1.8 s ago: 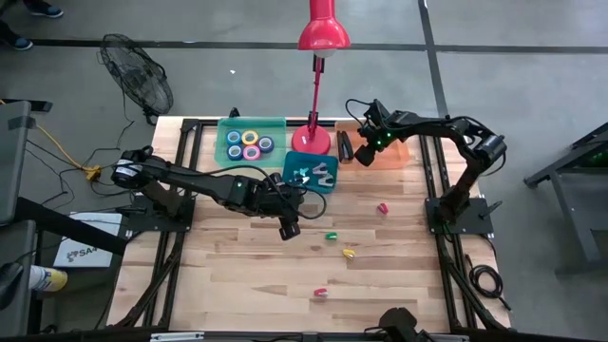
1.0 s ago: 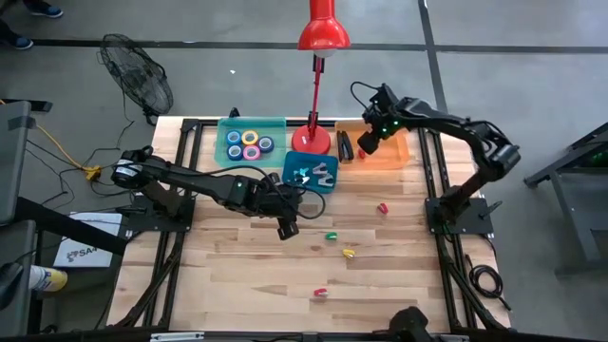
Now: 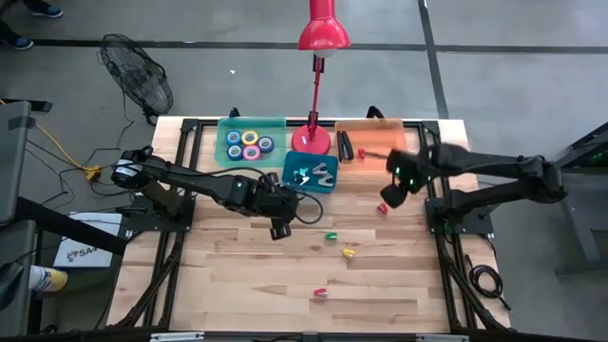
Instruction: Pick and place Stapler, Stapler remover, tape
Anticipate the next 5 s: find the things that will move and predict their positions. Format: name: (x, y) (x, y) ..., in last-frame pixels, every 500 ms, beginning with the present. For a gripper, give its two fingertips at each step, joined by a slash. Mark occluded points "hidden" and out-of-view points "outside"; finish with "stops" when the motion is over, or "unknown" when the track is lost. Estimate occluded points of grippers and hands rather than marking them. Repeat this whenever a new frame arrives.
robot's left gripper: (288, 198)/(292, 212) (278, 201)/(280, 215) (275, 204)/(277, 218) stops
robot's right gripper: (390, 196)/(399, 190) (386, 210)/(394, 203) (383, 211)/(389, 204) (378, 216)/(384, 212) (375, 211)/(380, 209) (367, 198)/(370, 197) (352, 199)/(355, 197) (368, 191)/(372, 188) (373, 200)/(381, 191) (379, 206)/(388, 195) (376, 208)/(385, 197)

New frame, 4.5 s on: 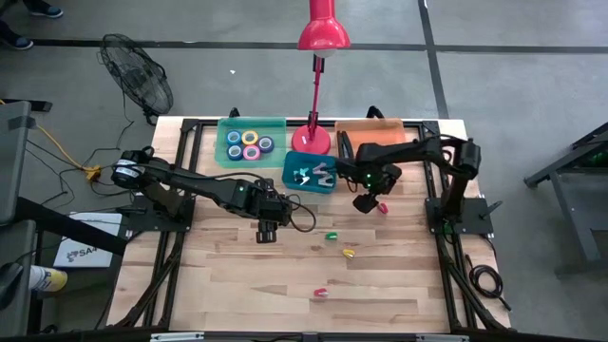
robot's right gripper: (379, 206)/(388, 195) (376, 208)/(385, 197) (376, 208)/(385, 198) (378, 210)/(386, 199) (378, 209)/(385, 201) (383, 210)/(389, 201) (376, 207)/(384, 196) (377, 206)/(387, 196) (379, 214)/(387, 204) (377, 212)/(383, 205) (380, 210)/(382, 208)

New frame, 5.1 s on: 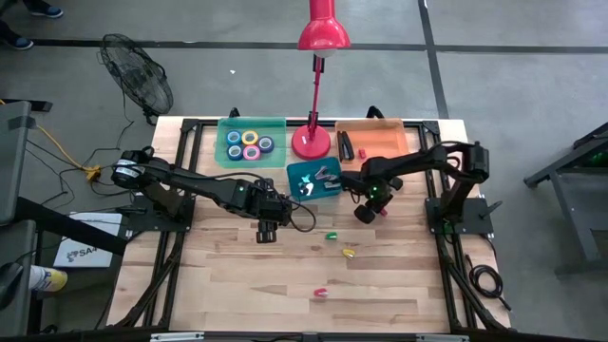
red staple remover: (382, 211) hidden hidden hidden hidden hidden hidden hidden hidden hidden (377, 141)
robot's right gripper: (380, 209)/(382, 207) (374, 171)/(376, 169) (379, 144)/(382, 142) (382, 138)/(384, 136) (376, 136)/(378, 133) (378, 135)/(380, 133) (374, 139)/(378, 136) (373, 140)/(378, 136) (369, 140)/(374, 135) (372, 144)/(377, 139) (370, 162)/(375, 156)

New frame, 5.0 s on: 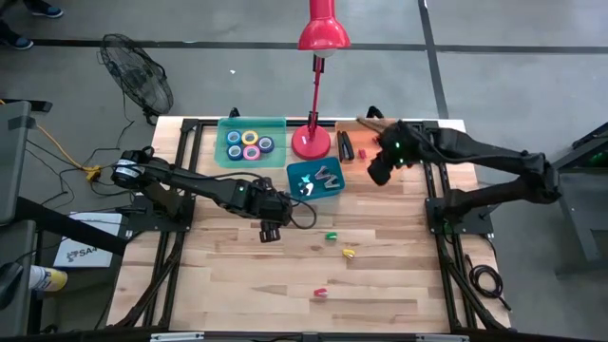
robot's left gripper: (277, 203)/(279, 217) (266, 201)/(269, 215) (248, 202)/(251, 214) (240, 203)/(243, 215) (237, 206)/(239, 217) (236, 209)/(238, 219) (237, 205)/(238, 215) stops
robot's right gripper: (370, 162)/(375, 156) (363, 188)/(368, 181) (351, 223)/(354, 215) (349, 250)/(352, 242) (351, 263)/(355, 248) (348, 266)/(352, 252) (347, 263)/(351, 248) (348, 262)/(352, 249) (351, 260)/(353, 251) (352, 257)/(353, 254) (357, 236)/(359, 233)

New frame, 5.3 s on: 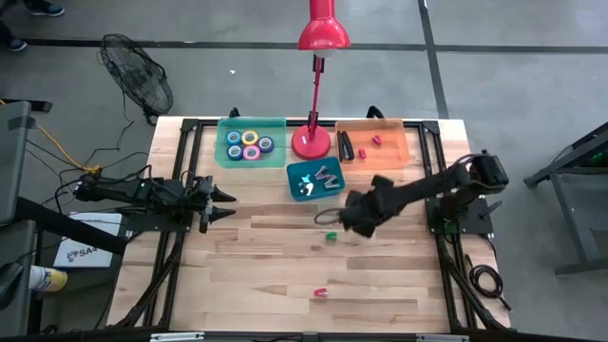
robot's right gripper: (368, 204)/(370, 201) (382, 155)/(382, 152) (378, 141)/(379, 138) (373, 143)/(375, 141) (372, 147)/(374, 145) (373, 148)/(376, 146) (372, 152)/(378, 148) (362, 153)/(367, 148) (346, 194)/(347, 185) (327, 226)/(326, 215) (326, 244)/(325, 233)

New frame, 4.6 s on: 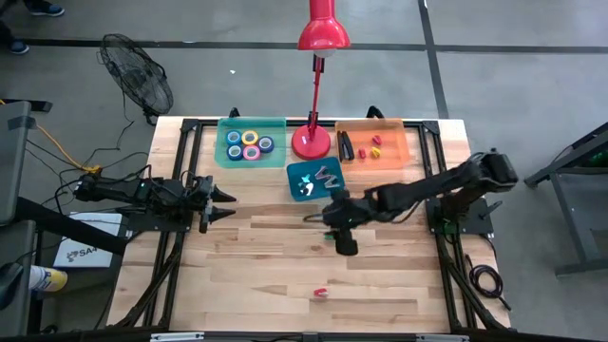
robot's right gripper: (324, 234)/(323, 223) (327, 244)/(326, 233) (335, 238)/(333, 228) (334, 247)/(332, 232) (334, 243)/(333, 233) (335, 238)/(335, 235) (355, 213)/(356, 210) (365, 170)/(366, 167) (378, 134)/(380, 132) (386, 139)/(389, 138) (390, 148)/(393, 147)

